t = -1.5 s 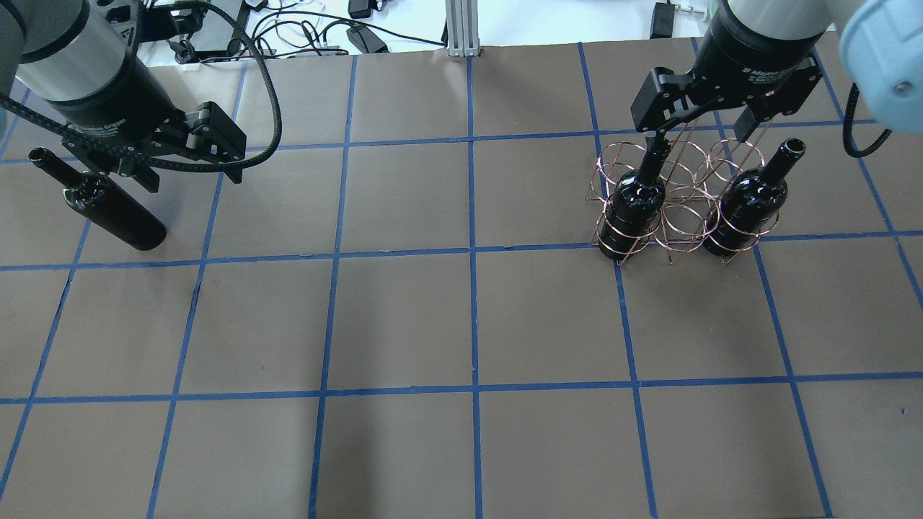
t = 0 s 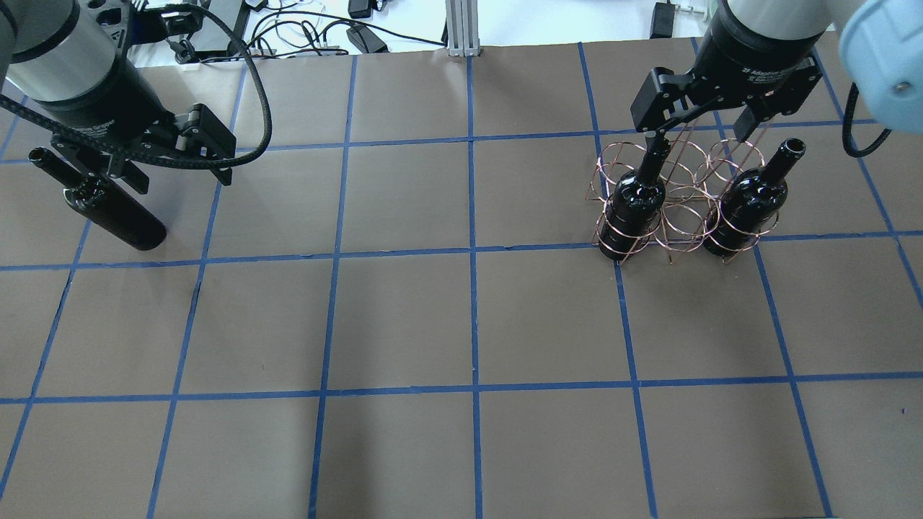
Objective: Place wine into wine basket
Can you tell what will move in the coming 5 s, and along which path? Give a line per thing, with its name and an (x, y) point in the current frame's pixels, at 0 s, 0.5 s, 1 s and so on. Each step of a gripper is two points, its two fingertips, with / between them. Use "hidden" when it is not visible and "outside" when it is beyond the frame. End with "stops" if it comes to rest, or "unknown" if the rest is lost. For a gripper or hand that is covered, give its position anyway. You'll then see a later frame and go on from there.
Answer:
dark wine bottle: (108, 206) (108, 206) (108, 206) (108, 206) (108, 206) (108, 206) (108, 206) (107, 206) (104, 203) (152, 196) (259, 221)
robot's left gripper: (147, 186)/(225, 179) (92, 181)/(169, 178) outside/(57, 156) outside/(31, 139) outside/(51, 143) (14, 150)/(63, 153) (23, 153)/(62, 156) (35, 159)/(56, 160) (30, 150)/(52, 151) (108, 136)/(131, 138) (244, 187)/(267, 189)

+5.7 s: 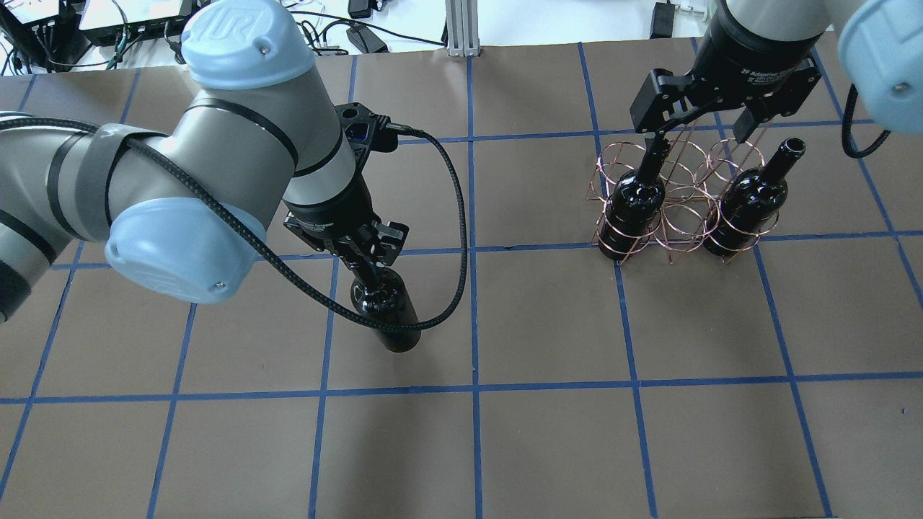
dark wine bottle: (384, 304) (387, 315) (387, 322) (387, 324) (387, 325) (388, 329) (388, 329) (388, 329) (388, 329) (388, 329) hidden
robot's left gripper: (353, 263)/(376, 268) (357, 279)/(380, 284) (362, 284)/(384, 289) (363, 285)/(386, 290) (346, 266)/(398, 276) (248, 187)/(322, 195) (93, 143)/(175, 144) (43, 151)/(127, 146) (41, 158)/(125, 153) stops
robot's right gripper: (652, 151)/(731, 143) (652, 151)/(731, 143) (652, 154)/(731, 146) (653, 153)/(733, 145) (653, 153)/(733, 145) (654, 150)/(735, 142) (654, 163)/(735, 154) (591, 180)/(674, 186) (412, 241)/(494, 250) (333, 280)/(411, 289) (340, 309)/(412, 314)

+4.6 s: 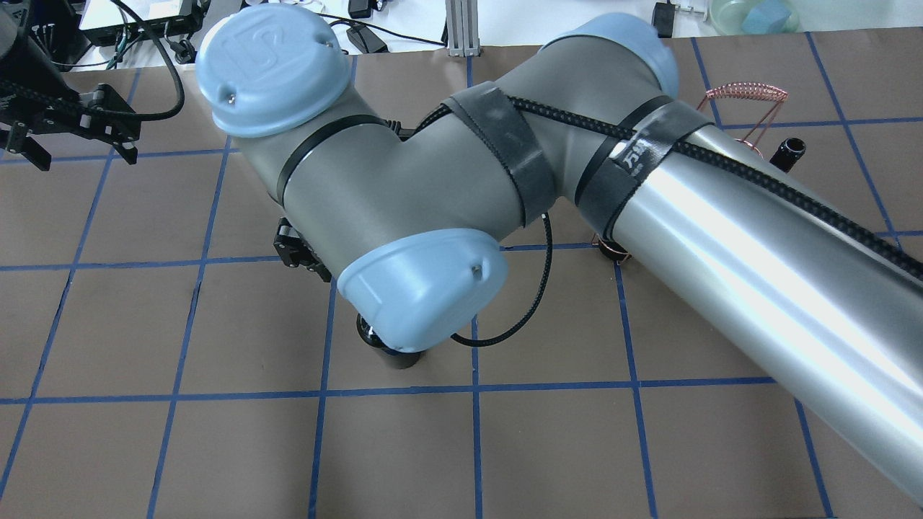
dark wine bottle: (388, 329) hidden hidden hidden hidden hidden (425, 301) (532, 268) (696, 217) (731, 173) (724, 156)
robot's left gripper: (43, 160)/(126, 155) (43, 162)/(126, 157) (43, 163)/(126, 157) (43, 163)/(126, 158) (45, 167)/(128, 163) (65, 164)/(146, 159) (94, 171)/(172, 166) (129, 176)/(207, 173) (159, 181)/(235, 178) (165, 184)/(241, 182) (166, 186)/(242, 184)
robot's right gripper: (332, 286)/(409, 295) (341, 309)/(412, 315) (336, 303)/(404, 308) (344, 309)/(409, 313) (357, 312)/(397, 315) (365, 309)/(388, 310) (417, 277)/(443, 278) (603, 219)/(633, 215) (753, 164)/(783, 154) (749, 119)/(776, 112) (737, 114)/(762, 108)

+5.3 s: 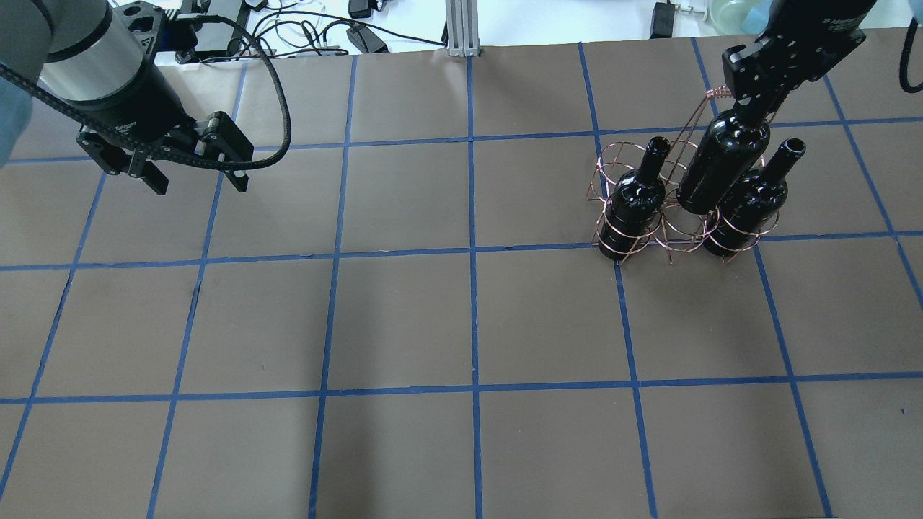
dark wine bottle: (724, 157) (719, 166) (715, 173) (709, 179) (704, 187) (699, 194) (695, 201) stops
robot's right gripper: (738, 118)/(762, 112) (731, 129)/(754, 124) (728, 133)/(751, 127) (721, 141)/(743, 136) (711, 152)/(733, 147) (705, 160)/(726, 156) (698, 168)/(719, 163) (696, 172)/(716, 168) (693, 173)/(717, 168) (698, 144)/(764, 130) (673, 150)/(754, 140)

